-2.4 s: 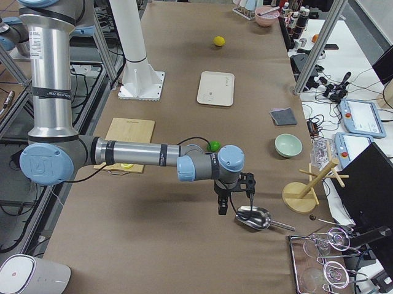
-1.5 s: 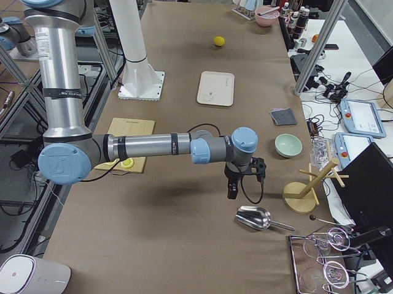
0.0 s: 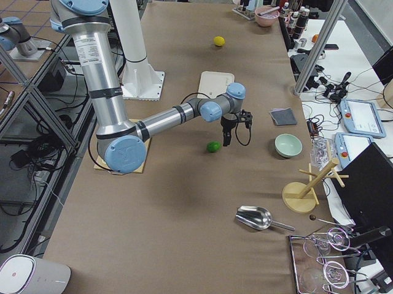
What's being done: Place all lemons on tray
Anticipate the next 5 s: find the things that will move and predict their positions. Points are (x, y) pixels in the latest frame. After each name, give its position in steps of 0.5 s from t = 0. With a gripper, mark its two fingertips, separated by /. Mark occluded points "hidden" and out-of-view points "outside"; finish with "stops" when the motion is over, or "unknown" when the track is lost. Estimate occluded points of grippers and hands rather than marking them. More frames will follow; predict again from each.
green lemon: (213, 146) (213, 146) (213, 146) (213, 146) (213, 146) (215, 143) (218, 138) (223, 126) (227, 114) (229, 104) (225, 100)
yellow lemon: (219, 41) (219, 41) (219, 41) (219, 41) (219, 41) (220, 41) (220, 41) (225, 36) (229, 31) (230, 31) (225, 40)
left gripper: (226, 146)/(226, 142) (222, 152)/(222, 144) (219, 152)/(219, 144) (217, 151)/(217, 144) (214, 151)/(214, 143) (216, 148)/(216, 140) (219, 144)/(219, 136) (223, 131)/(223, 124) (227, 119)/(227, 112) (229, 109)/(229, 102) (225, 105)/(225, 98)
right gripper: outside (236, 24)/(235, 19) (231, 29)/(231, 24) (226, 36)/(225, 31) (221, 42)/(220, 37) (220, 43)/(220, 39) (221, 44)/(220, 39) (226, 39)/(225, 34) (230, 34)/(230, 29) (232, 34)/(231, 29) (226, 43)/(226, 38)

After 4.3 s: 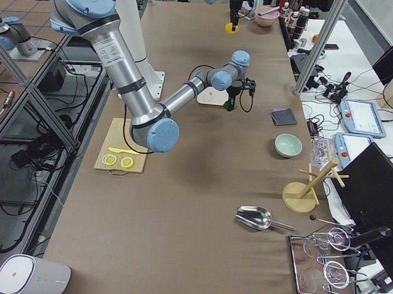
green lemon: (230, 105) (226, 102) (222, 98) (218, 94) (218, 94) (218, 95) (218, 96) stops
yellow lemon: (232, 28) (227, 37) (222, 47) (217, 56) hidden hidden hidden hidden (213, 73) stops
left gripper: (230, 111)/(230, 104) (226, 107)/(226, 100) (222, 102)/(222, 96) (218, 98)/(218, 92) (218, 99)/(218, 92) (218, 99)/(218, 92) (226, 100)/(226, 93) (234, 100)/(234, 94) (239, 115)/(239, 109) (239, 146)/(239, 140) (239, 177)/(239, 171)
right gripper: (233, 31)/(233, 26) (228, 40)/(228, 35) (223, 50)/(223, 44) (218, 59)/(218, 53) (215, 65)/(215, 59) (212, 71)/(212, 65) (213, 69)/(213, 63) (214, 67)/(214, 61) (218, 56)/(218, 51) (225, 34)/(225, 30) (231, 13)/(231, 10)

